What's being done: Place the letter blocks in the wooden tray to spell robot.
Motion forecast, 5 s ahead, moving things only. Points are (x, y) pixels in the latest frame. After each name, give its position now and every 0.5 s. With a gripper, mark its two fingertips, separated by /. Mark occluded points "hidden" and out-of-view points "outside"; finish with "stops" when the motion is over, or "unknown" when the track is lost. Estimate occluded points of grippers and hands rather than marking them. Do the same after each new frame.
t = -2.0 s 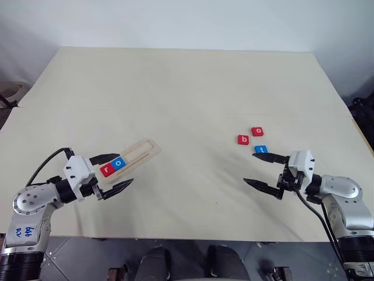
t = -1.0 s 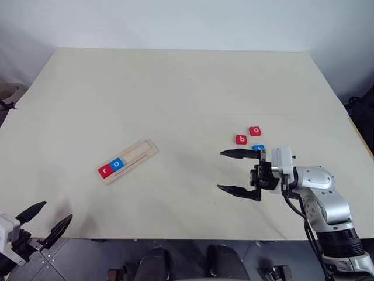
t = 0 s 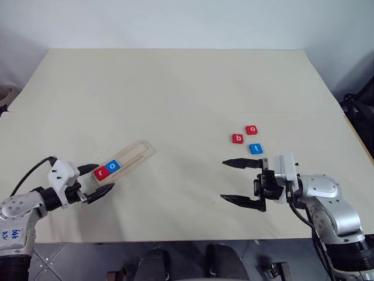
wooden tray: (123, 163) (126, 162) (135, 162) (171, 170) (199, 176) (200, 176) (200, 177) (196, 177) (198, 176) (196, 176) (195, 177)
red letter r block: (102, 173) (104, 171) (112, 170) (147, 171) (176, 173) (176, 173) (176, 173) (172, 173) stops
blue letter o block: (113, 166) (115, 164) (123, 164) (159, 169) (188, 173) (188, 173) (188, 173) (184, 174) (186, 173) (184, 173) (183, 173)
red letter b block: (237, 139) (239, 139) (241, 139) (244, 140) (245, 140) (245, 140) (245, 140) (240, 139) (244, 139) (241, 139) (240, 138)
red letter o block: (251, 130) (253, 130) (255, 131) (257, 132) (259, 132) (259, 132) (259, 132) (254, 131) (258, 131) (255, 130) (253, 129)
blue letter t block: (255, 149) (257, 149) (259, 150) (262, 151) (264, 151) (264, 151) (264, 151) (258, 149) (262, 150) (259, 149) hidden
left gripper: (99, 165)/(115, 184) (101, 163)/(115, 181) (111, 162)/(121, 179) (149, 163)/(153, 183) (179, 164)/(179, 186) (166, 160)/(168, 184) (148, 155)/(152, 183) (153, 155)/(157, 183) (155, 159)/(161, 186) stops
right gripper: (222, 162)/(220, 195) (223, 161)/(220, 193) (229, 161)/(224, 194) (254, 173)/(245, 203) (275, 183)/(263, 211) (289, 179)/(273, 203) (342, 193)/(313, 208) (318, 160)/(292, 173) (285, 136)/(261, 142) (283, 136)/(260, 141) (248, 132)/(227, 137)

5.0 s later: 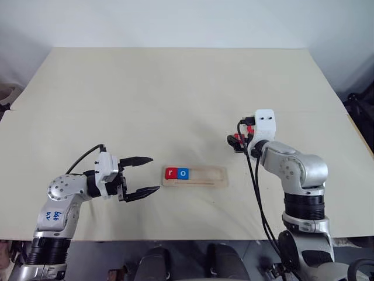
red letter b block: (240, 138) (237, 136) (249, 153) (257, 172) (258, 174) (258, 177) (261, 180) (259, 178) (207, 168) (202, 171) (196, 174)
left gripper: (153, 160)/(160, 187) (154, 160)/(161, 188) (158, 158)/(164, 187) (162, 159)/(167, 188) (162, 160)/(167, 189) (162, 161)/(167, 189) (161, 163)/(167, 193) (162, 163)/(168, 193) (160, 163)/(166, 193) stops
right gripper: (248, 132)/(227, 137) (243, 135)/(231, 138) (254, 152)/(243, 154) (264, 170)/(254, 176) (266, 172)/(259, 186) (268, 173)/(265, 196) (261, 169)/(261, 194) (258, 172)/(257, 185) (206, 161)/(206, 174) (199, 162)/(199, 178) (193, 162)/(193, 184)

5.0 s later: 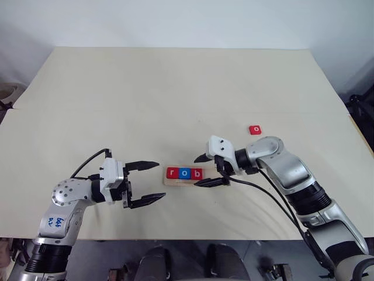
red letter o block: (255, 130) (255, 130) (256, 130) (255, 130) (255, 130) (256, 130) (255, 129) (255, 129) (256, 129) (256, 167) (255, 172)
left gripper: (160, 164)/(166, 194) (158, 161)/(164, 189) (156, 157)/(162, 184) (155, 154)/(161, 181) (154, 156)/(162, 183) (155, 157)/(163, 185) (156, 155)/(164, 183) (158, 155)/(166, 183) (160, 156)/(168, 183) (164, 157)/(171, 185) (165, 157)/(170, 185)
right gripper: (193, 162)/(193, 184) (243, 169)/(233, 190) (292, 177)/(273, 195) (316, 173)/(291, 189) (285, 140)/(264, 151) (276, 133)/(254, 139) (275, 131)/(253, 137) (268, 130)/(252, 134) (262, 128)/(251, 131) (262, 167)/(249, 169) (266, 168)/(246, 176)

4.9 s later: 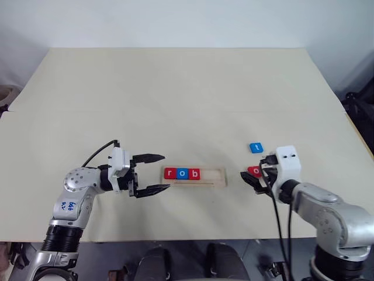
red letter o block: (254, 172) (256, 172) (258, 173) (252, 169) (212, 168) (209, 170) (210, 174) stops
right gripper: (262, 169)/(240, 173) (280, 164)/(269, 187) (257, 160)/(255, 184) (252, 163)/(252, 176) (212, 162)/(212, 174) (209, 163)/(209, 177) (209, 162)/(210, 188) (215, 173)/(215, 183) (214, 176)/(213, 179) (256, 176)/(247, 186) (298, 175)/(281, 193)

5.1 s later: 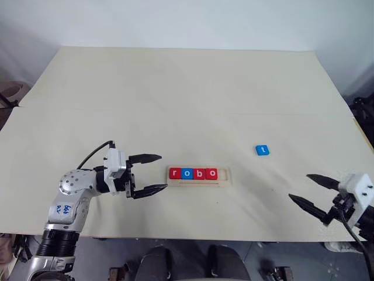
blue letter t block: (262, 150) (260, 149) (260, 149) (259, 153) (254, 173) (254, 176) (254, 175) (255, 174) (235, 167) (222, 171) (220, 173)
left gripper: (162, 157)/(168, 185) (162, 155)/(167, 182) (164, 156)/(170, 184) (165, 156)/(171, 185) (168, 158)/(172, 188) (167, 157)/(171, 187) (165, 160)/(171, 190) stops
right gripper: (306, 175)/(288, 194) (311, 168)/(289, 183) (273, 142)/(253, 150) (268, 150)/(253, 155) (260, 171)/(248, 174) (273, 159)/(255, 174) (260, 156)/(259, 181) (251, 166)/(254, 181) (234, 161)/(235, 174) (221, 164)/(222, 179) (218, 161)/(220, 182)

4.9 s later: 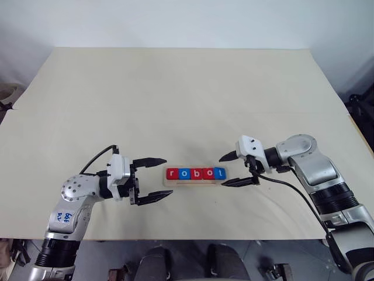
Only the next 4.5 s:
left gripper: (167, 161)/(173, 191) (167, 161)/(173, 191) (167, 160)/(173, 191) (167, 160)/(173, 190) (167, 160)/(174, 190) (168, 158)/(174, 188) (168, 159)/(174, 188) (167, 159)/(174, 189) (166, 160)/(173, 190) (159, 162)/(165, 191)
right gripper: (219, 161)/(221, 184) (214, 163)/(215, 171) (211, 165)/(212, 167) (213, 168)/(214, 170) (213, 168)/(213, 170) (220, 169)/(221, 170) (216, 170)/(216, 172) (215, 169)/(216, 170) (214, 167)/(215, 169) (224, 164)/(225, 172)

